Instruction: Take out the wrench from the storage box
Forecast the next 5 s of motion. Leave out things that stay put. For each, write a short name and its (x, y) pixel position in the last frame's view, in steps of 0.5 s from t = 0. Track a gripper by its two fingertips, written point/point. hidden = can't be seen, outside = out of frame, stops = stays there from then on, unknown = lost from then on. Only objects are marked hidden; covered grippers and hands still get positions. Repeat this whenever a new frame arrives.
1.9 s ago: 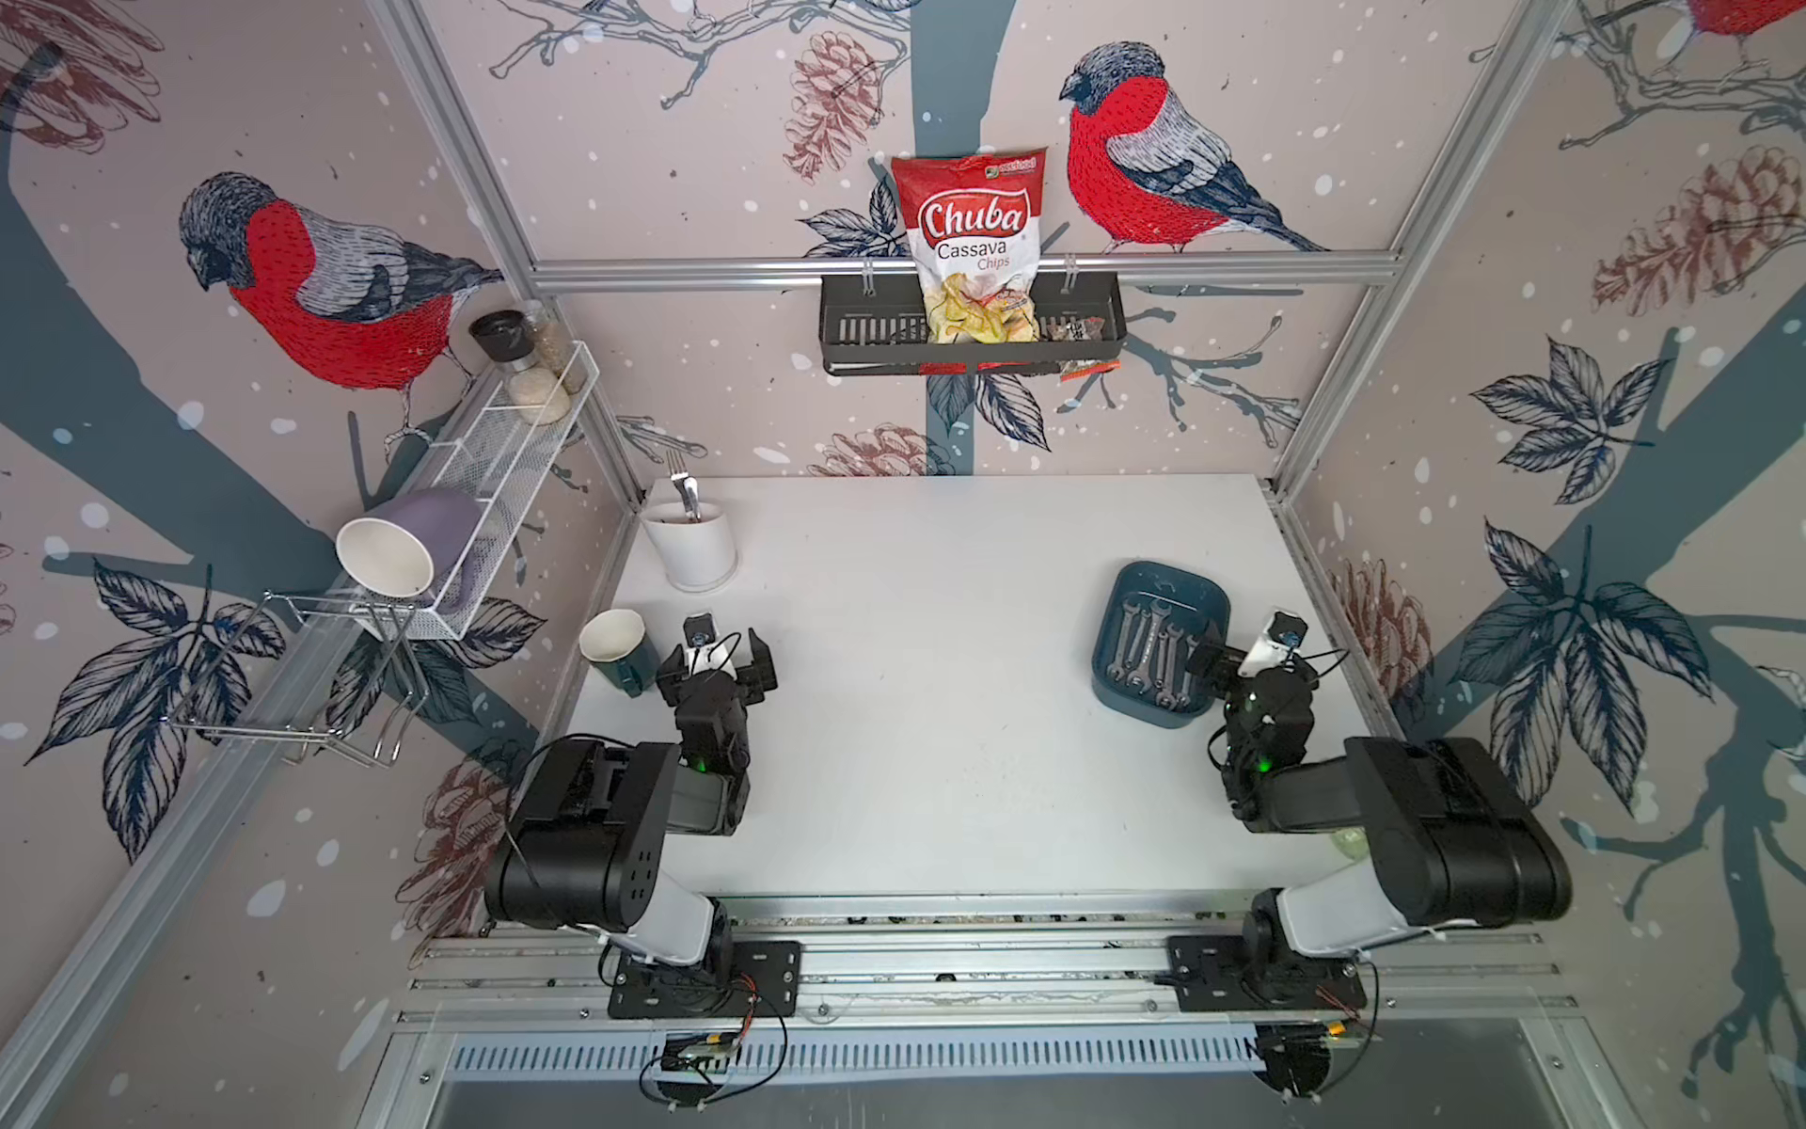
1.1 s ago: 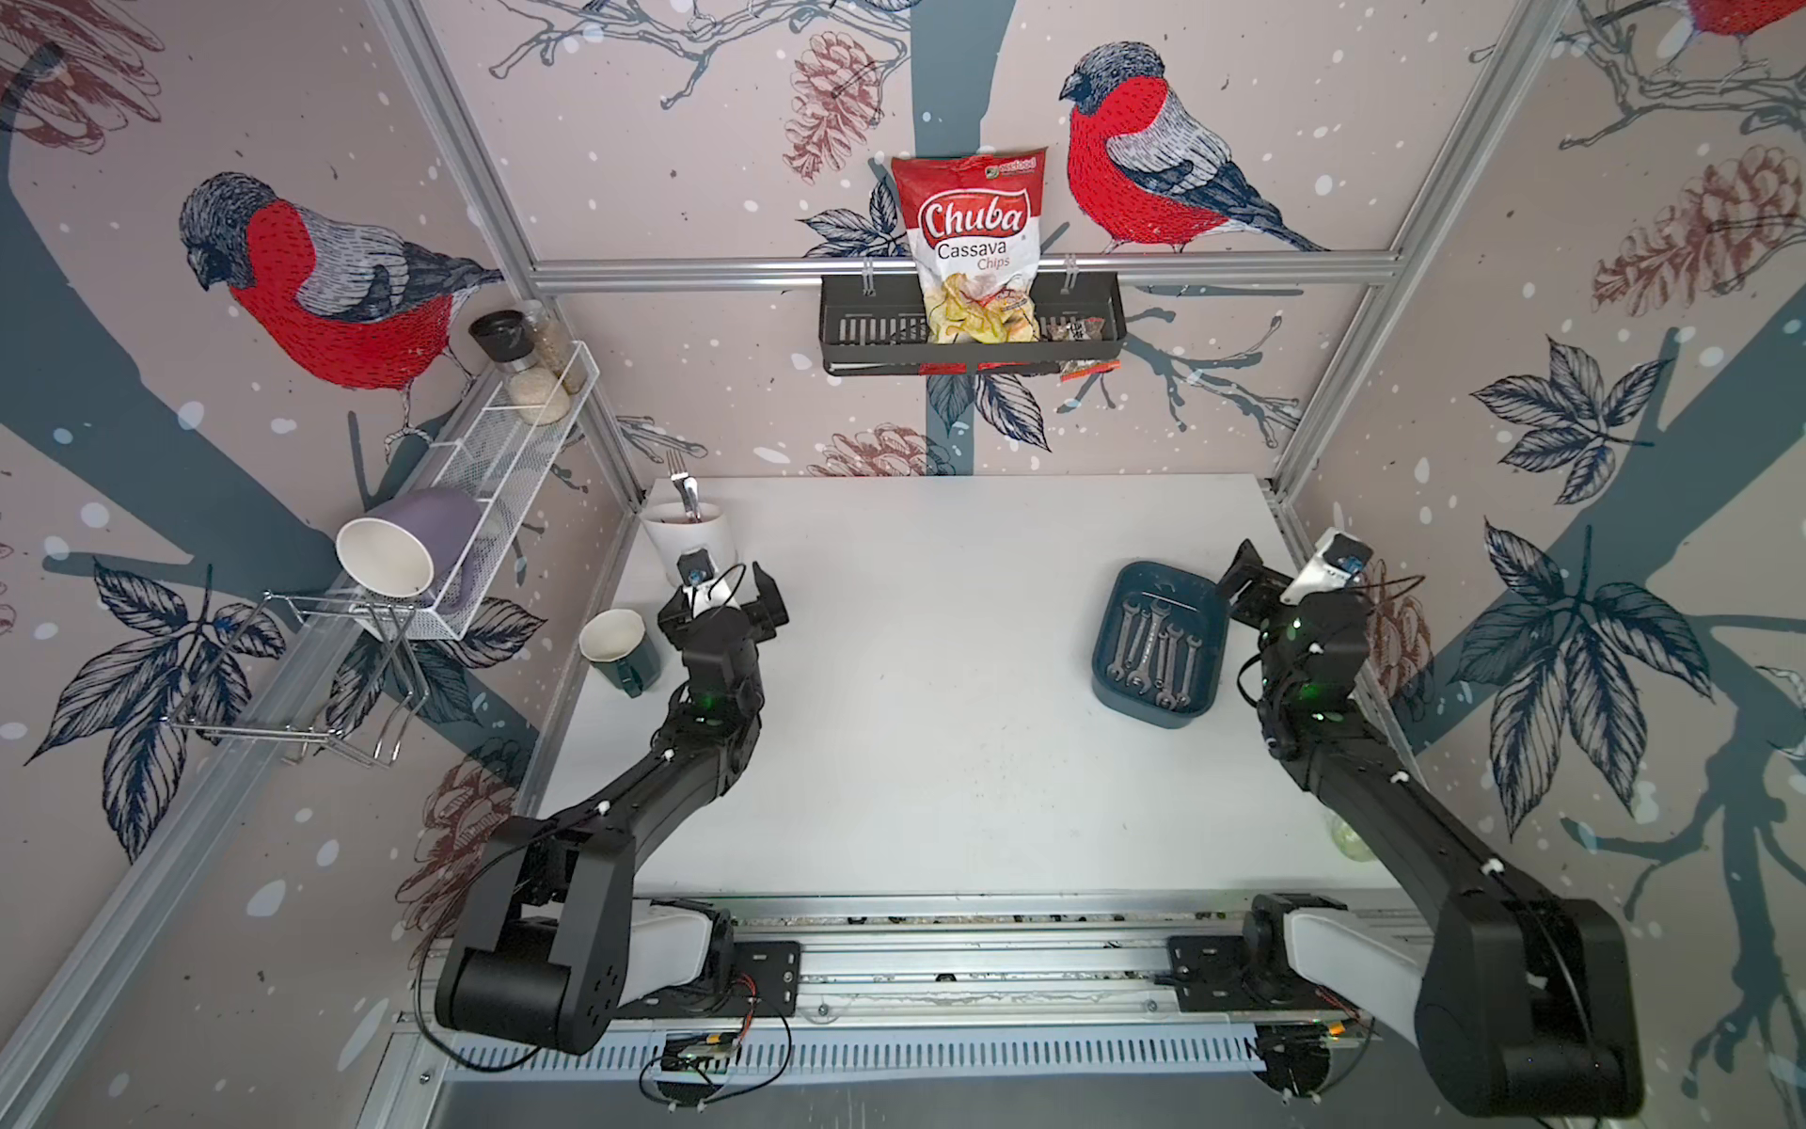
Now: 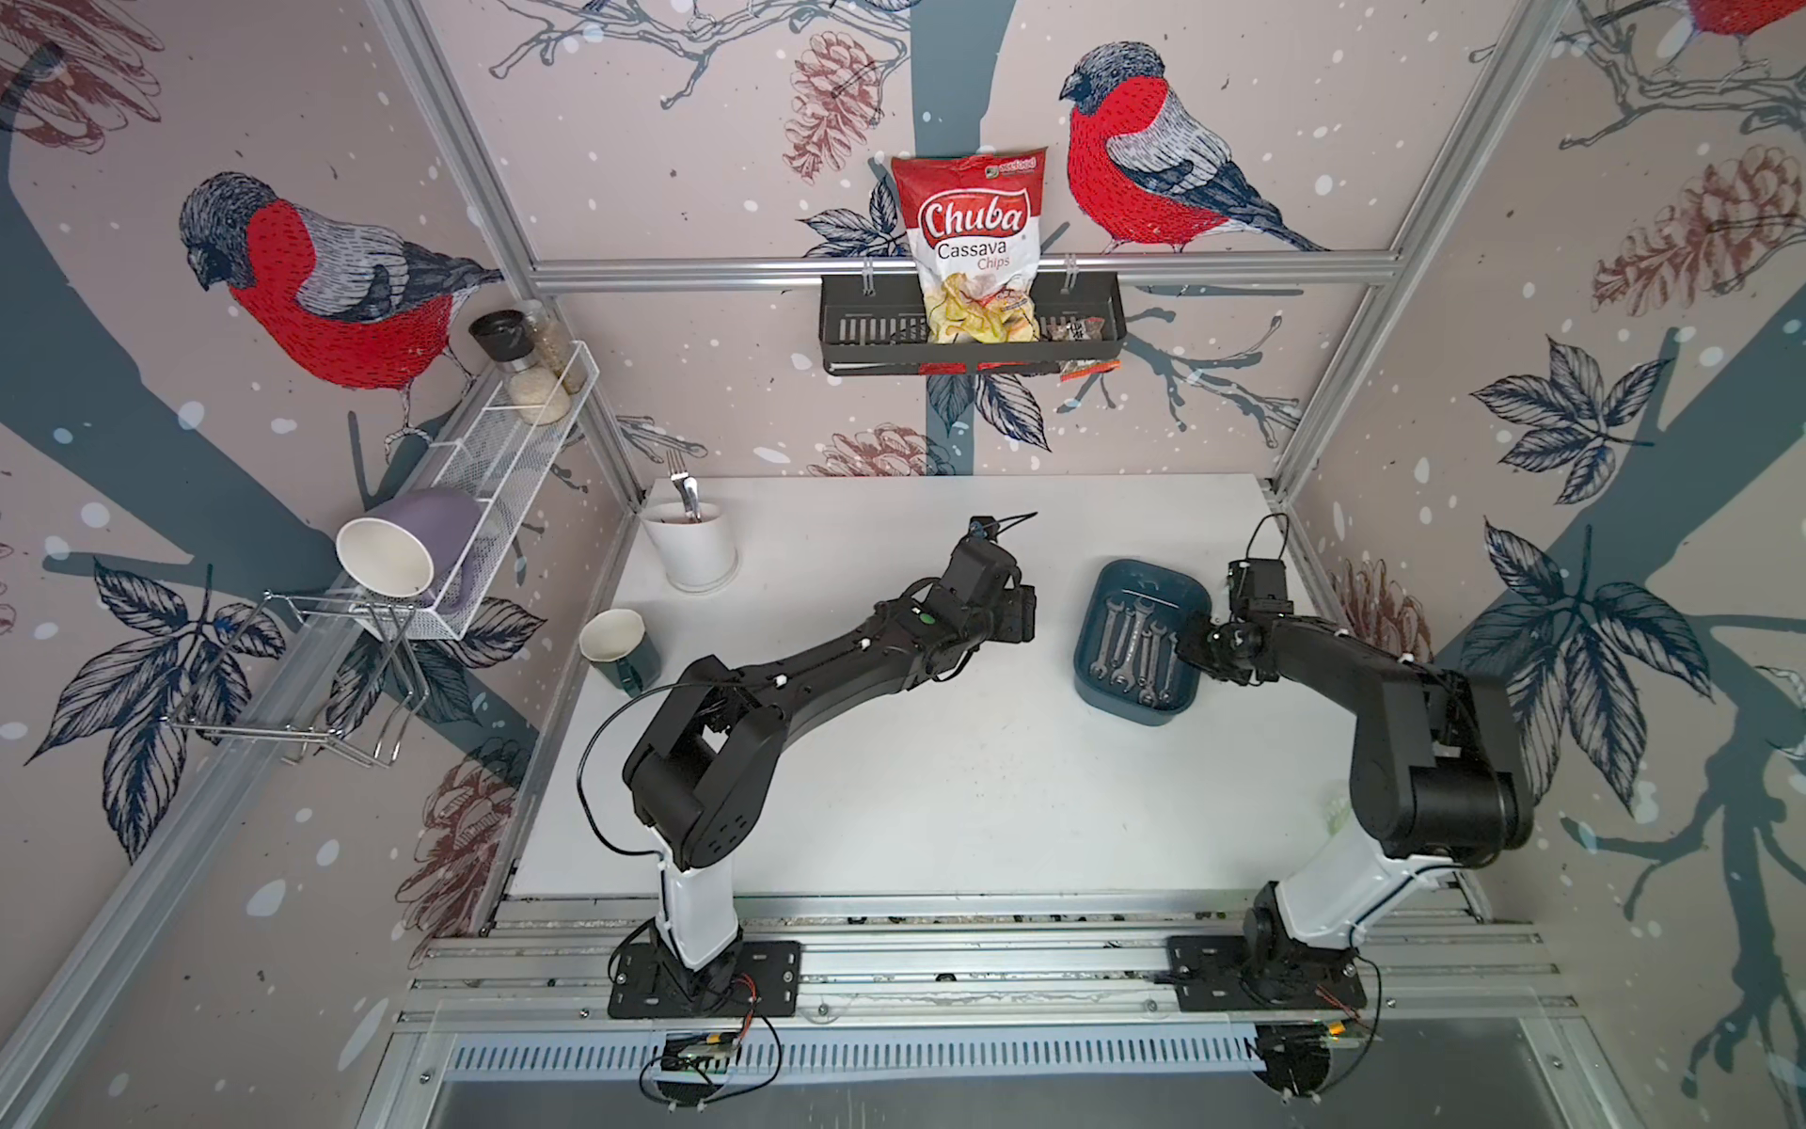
teal storage box: (1143, 641) (1066, 651) (1029, 655) stops
medium silver wrench: (1120, 644) (1052, 656) (1016, 660) stops
small silver wrench: (1134, 649) (1064, 661) (1029, 666) stops
large silver wrench: (1146, 652) (1075, 664) (1040, 669) stops
small silver wrench: (1157, 660) (1084, 671) (1050, 675) stops
left gripper: (1030, 590)/(1030, 638) (1014, 632)/(1006, 660) (994, 646)/(981, 667) (985, 659)/(972, 683) (968, 669)/(960, 698) (942, 666)/(937, 699) (917, 660)/(914, 697) (911, 663)/(909, 700) stops
right gripper: (1185, 644)/(1196, 649) (1115, 652)/(1126, 655) (1080, 645)/(1094, 647) (1043, 623)/(1065, 631) (1003, 629)/(1030, 639) (990, 641)/(1018, 649) (990, 641)/(1016, 649) (999, 663)/(1024, 669) (1005, 649)/(1021, 652) (1014, 639)/(1032, 641) (1023, 628)/(1043, 631)

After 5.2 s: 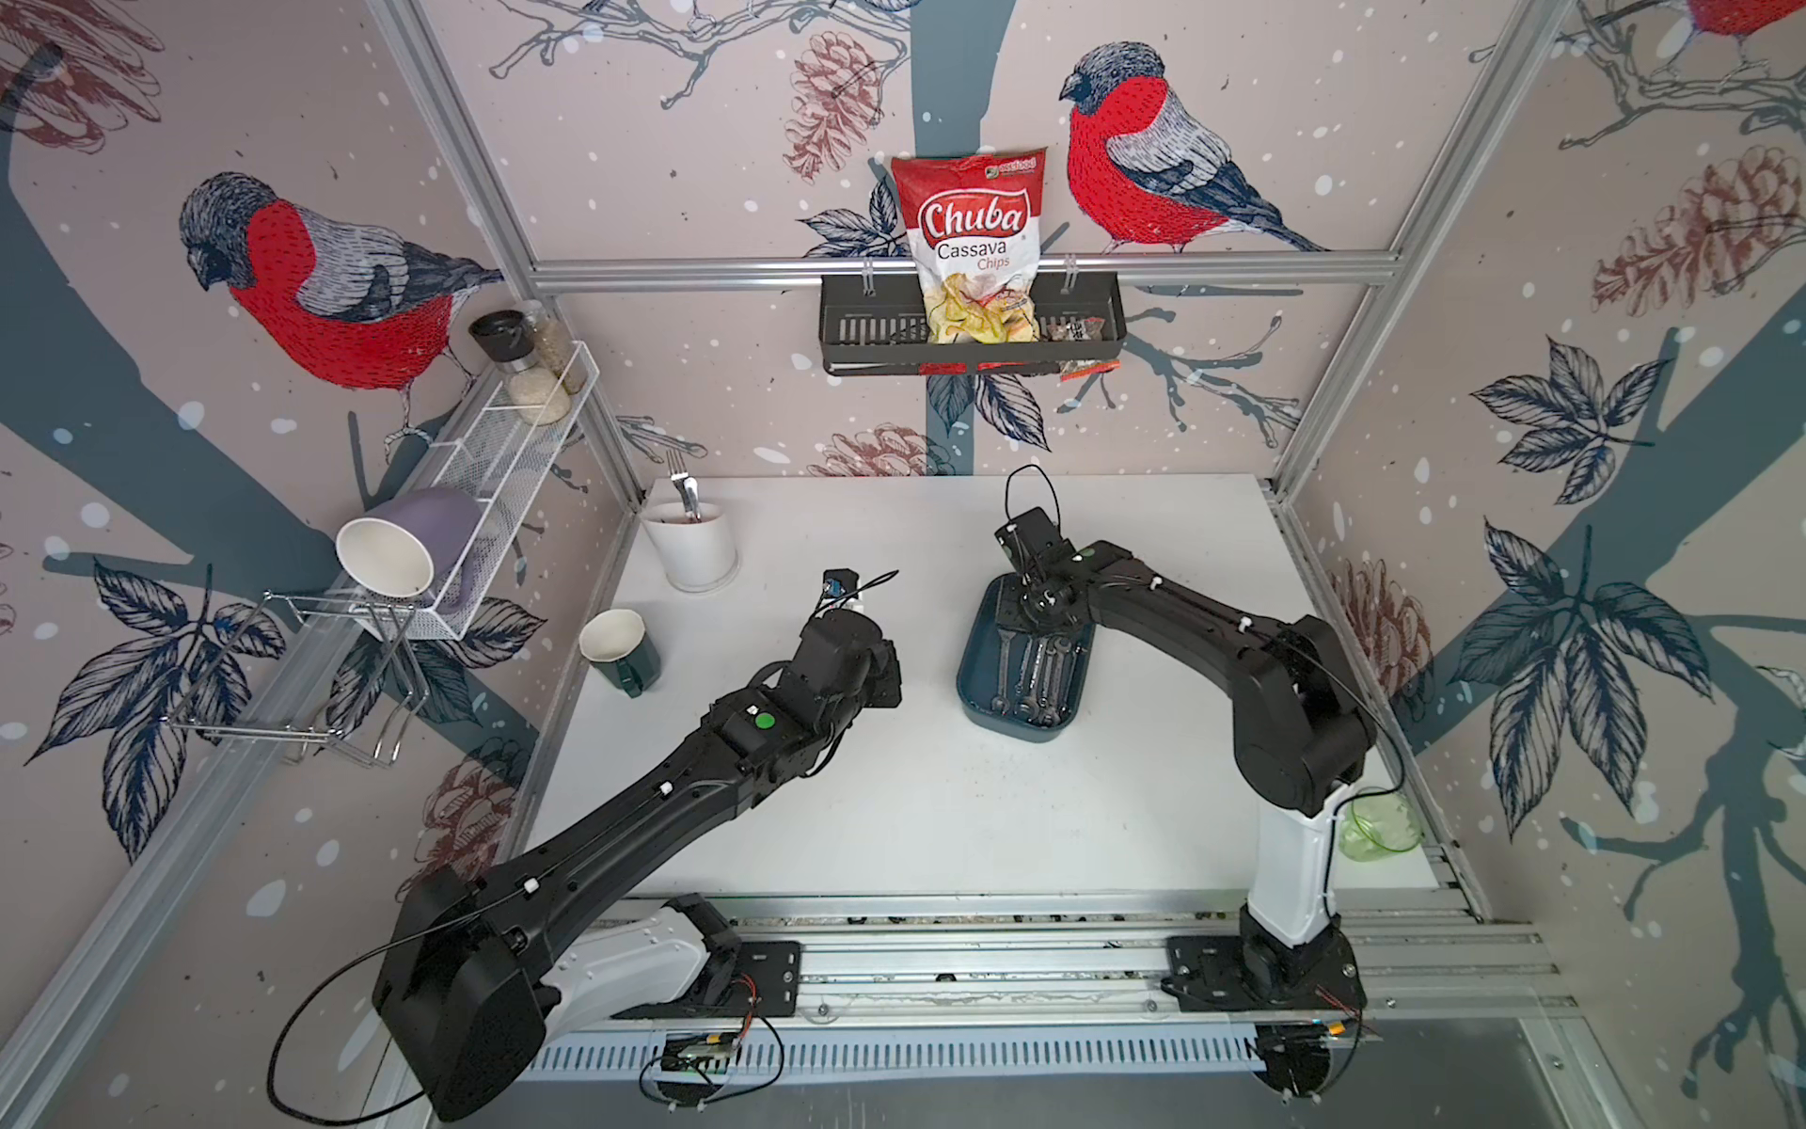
medium silver wrench: (1019, 669) (1019, 669) (1023, 669) (1026, 668) (1032, 666) (1033, 666) (1033, 666) (1033, 666) (1033, 666) (1037, 659) (1070, 629)
right gripper: (1027, 624)/(1047, 627) (1003, 652)/(1027, 657) (998, 659)/(1019, 663) (1010, 645)/(1027, 648) (1029, 613)/(1046, 616) (1067, 596)/(1086, 605) (1019, 641)/(1044, 644) (1016, 655)/(1038, 658) (1023, 660)/(1038, 663) (1031, 654)/(1042, 656) (1065, 625)/(1076, 628)

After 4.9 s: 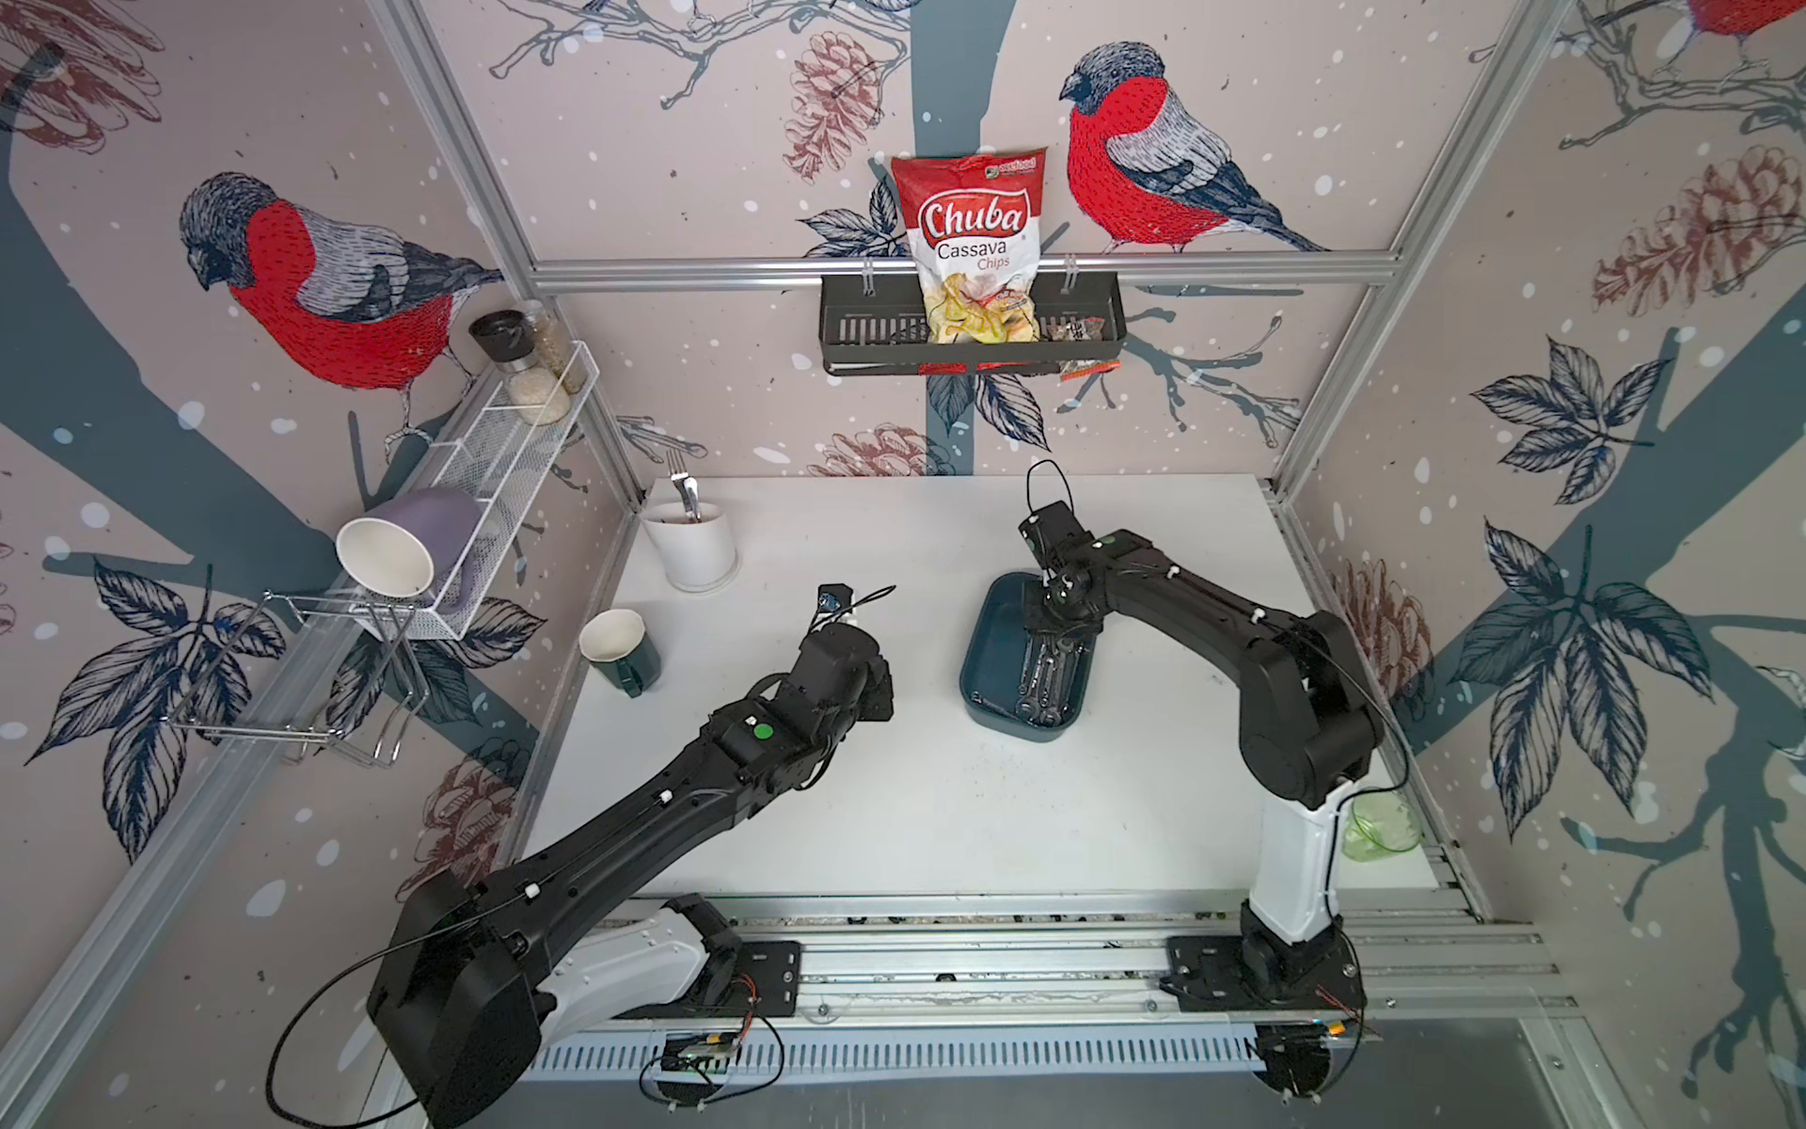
medium silver wrench: (1053, 632) (1135, 621) (1144, 663) stops
small silver wrench: (1041, 669) (1041, 669) (1041, 669) (1041, 669) (1041, 669) (1041, 669) (1041, 669) (1039, 669) (1034, 667) (1028, 653) (995, 627)
left gripper: (892, 683)/(889, 720) (894, 682)/(891, 719) (924, 668)/(919, 705) (1019, 649)/(1038, 659) (1035, 665)/(1060, 670) (1033, 671)/(1057, 677) (1032, 669)/(1050, 674) (1030, 669)/(1045, 672) (1028, 667)/(1040, 669) (1023, 653)/(1034, 655) (990, 628)/(1001, 631)
right gripper: (1047, 627)/(1058, 629) (1129, 621)/(1141, 624) (1139, 663)/(1150, 666) (1135, 657)/(1154, 662) (1139, 632)/(1156, 647) (1140, 629)/(1157, 646) (1142, 629)/(1159, 646) (1147, 627)/(1164, 646) (1146, 627)/(1163, 646) (1116, 613)/(1133, 633) (1103, 610)/(1120, 629)

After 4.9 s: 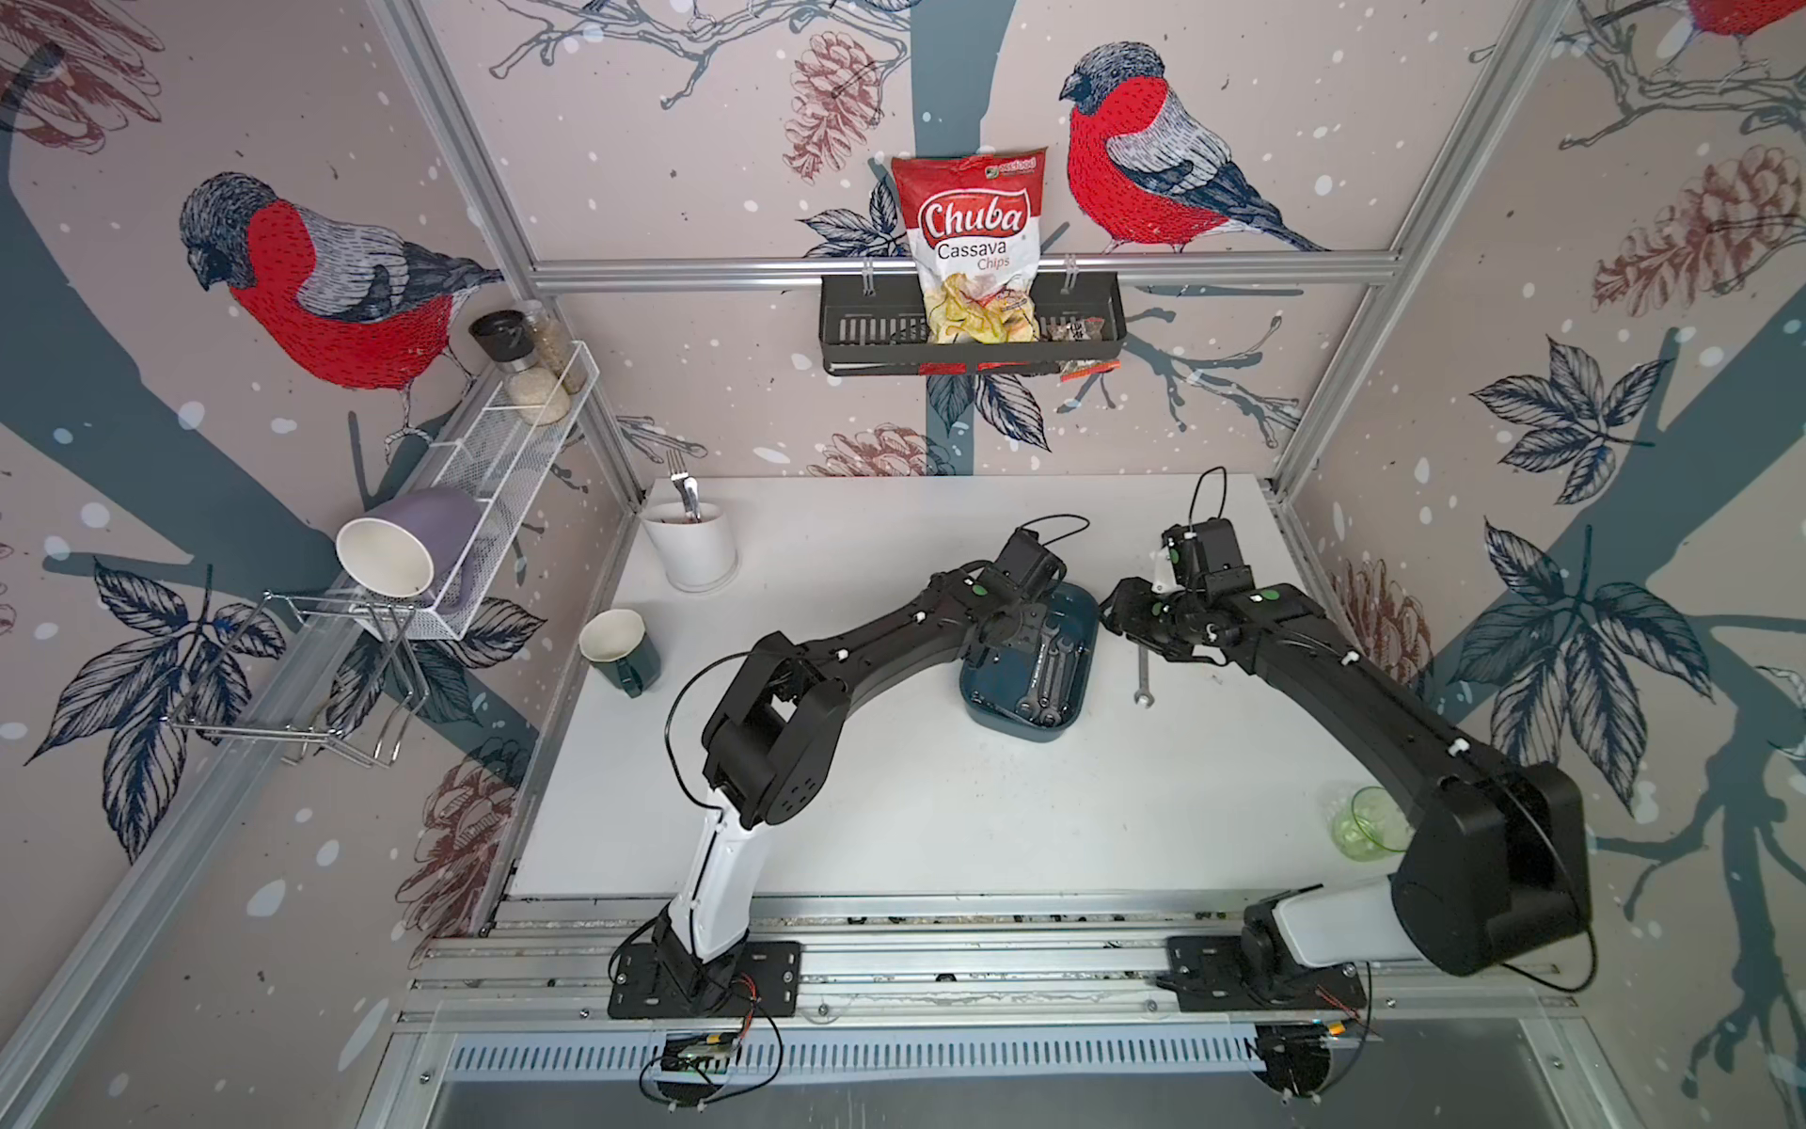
small silver wrench: (1010, 629) (934, 615) (902, 650) (892, 665) stops
left gripper: (1005, 629)/(1016, 632) (931, 621)/(943, 624) (899, 653)/(910, 656) (884, 668)/(901, 671) (895, 654)/(922, 657) (919, 647)/(950, 650) stops
right gripper: (1103, 610)/(1120, 629) (1103, 610)/(1120, 629) (1103, 610)/(1120, 629) (1088, 608)/(1105, 628) (1070, 612)/(1086, 630) (1040, 626)/(1063, 638) (1025, 645)/(1049, 652) (1022, 652)/(1043, 656) stops

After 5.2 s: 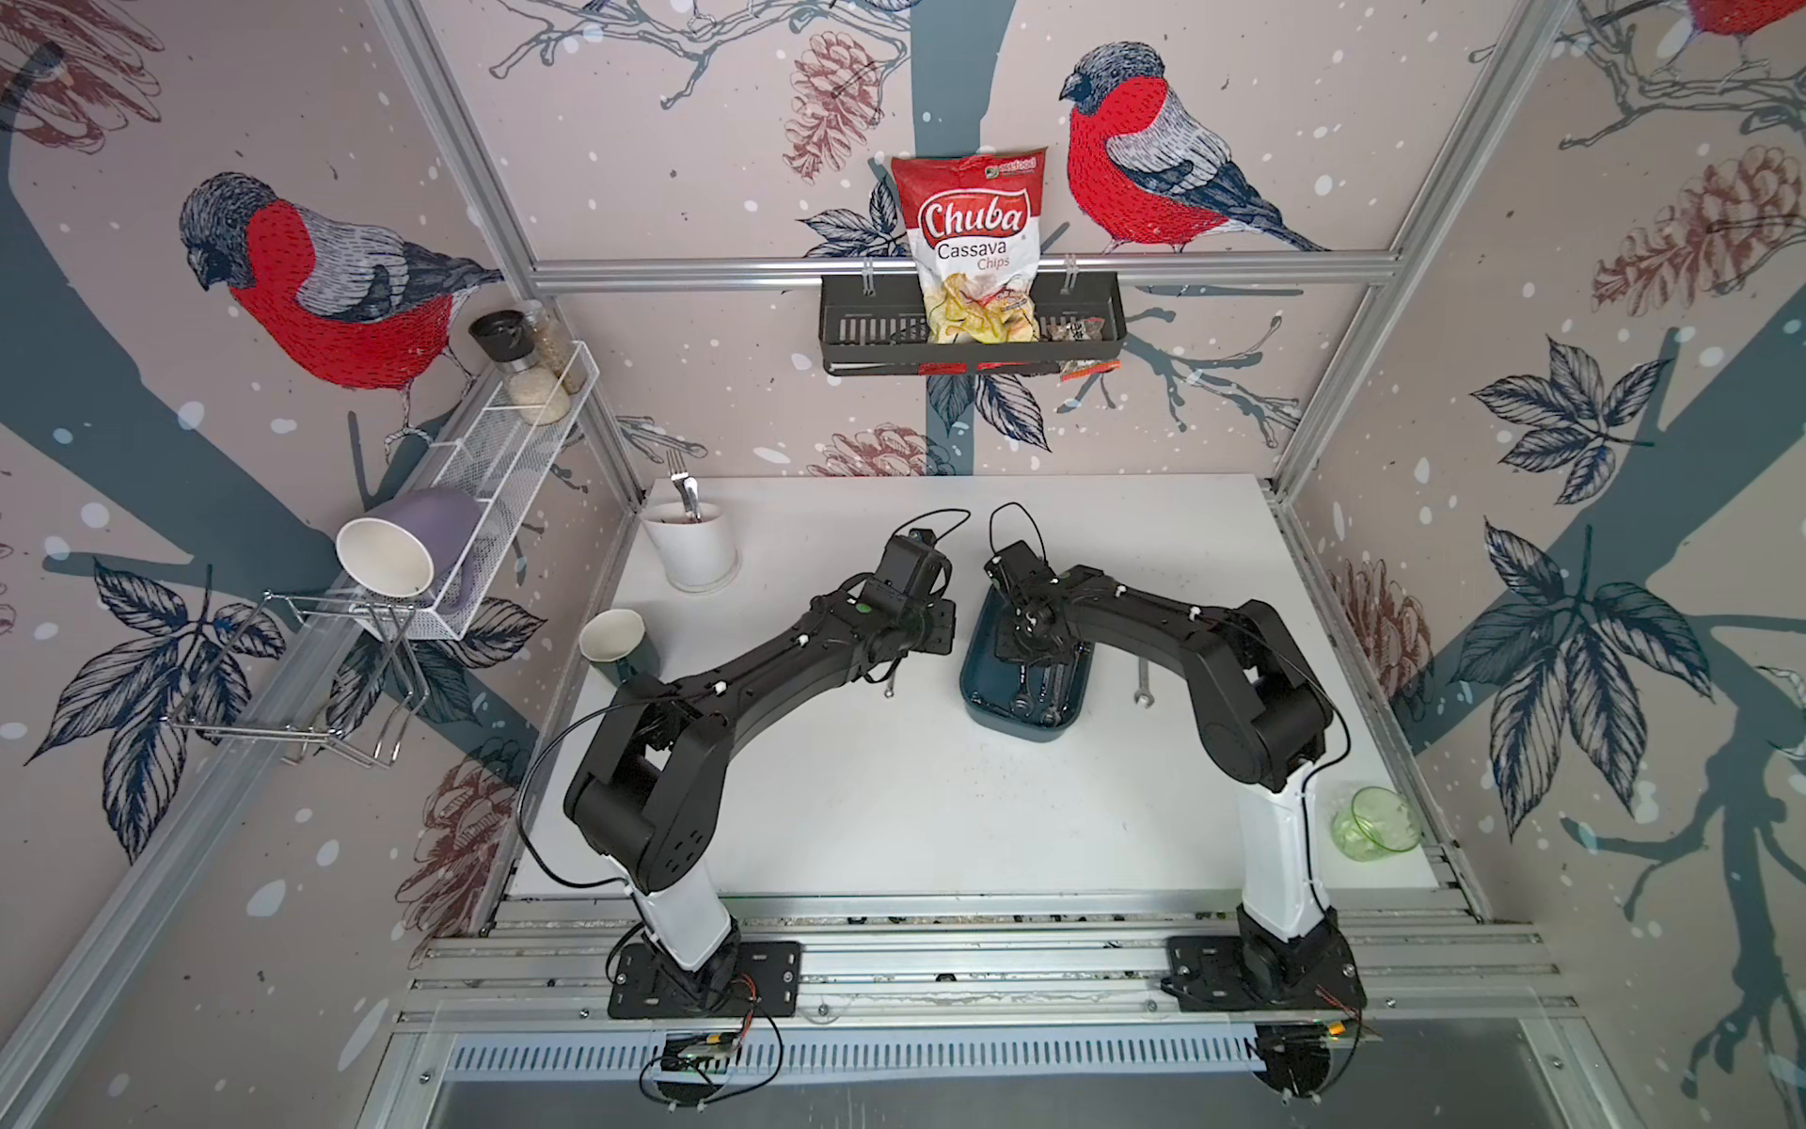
large silver wrench: (1027, 669) (1039, 655) (1068, 632) (1134, 629) (1132, 659) (1108, 666) stops
left gripper: (914, 649)/(945, 652) (911, 649)/(943, 652) (911, 649)/(943, 652) (911, 649)/(943, 652) (917, 650)/(948, 653) (952, 654)/(982, 657) (1016, 661)/(1044, 667) (1034, 680)/(1058, 688) (1036, 678)/(1056, 684) (1022, 668)/(1042, 674) (1015, 666)/(1037, 672)
right gripper: (1021, 660)/(1033, 663) (1033, 644)/(1045, 646) (1063, 619)/(1074, 622) (1128, 621)/(1140, 624) (1126, 652)/(1138, 655) (1105, 648)/(1121, 653) (1112, 623)/(1134, 633) (1135, 621)/(1152, 641) stops

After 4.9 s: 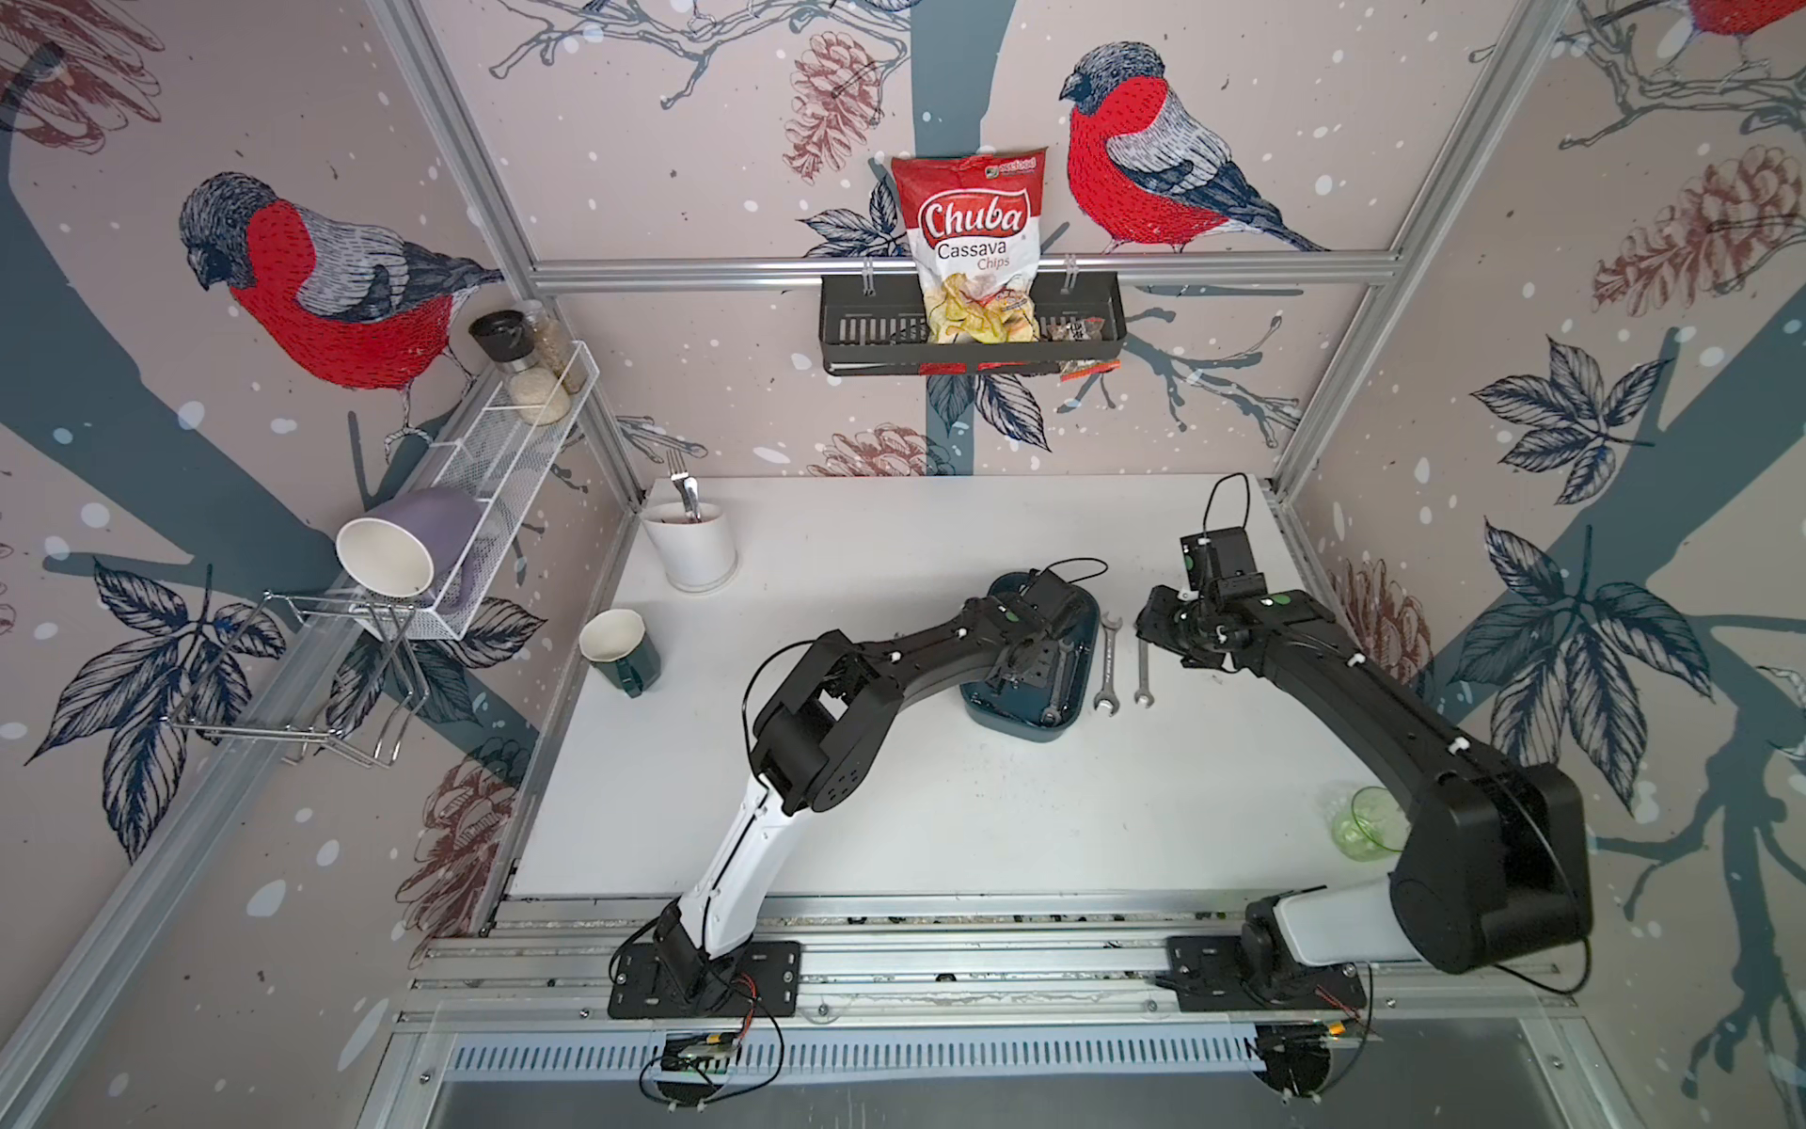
small silver wrench: (1024, 666) (1017, 668) (1015, 656) (1014, 639) (975, 618) (922, 639) (901, 644) (867, 648) (857, 658) stops
left gripper: (1016, 666)/(1038, 672) (1011, 668)/(1027, 672) (1009, 656)/(1023, 658) (1008, 639)/(1022, 642) (972, 620)/(983, 623) (917, 642)/(928, 645) (895, 647)/(906, 650) (862, 651)/(873, 654) (854, 660)/(866, 663) (848, 675)/(862, 677) (858, 669)/(880, 672)

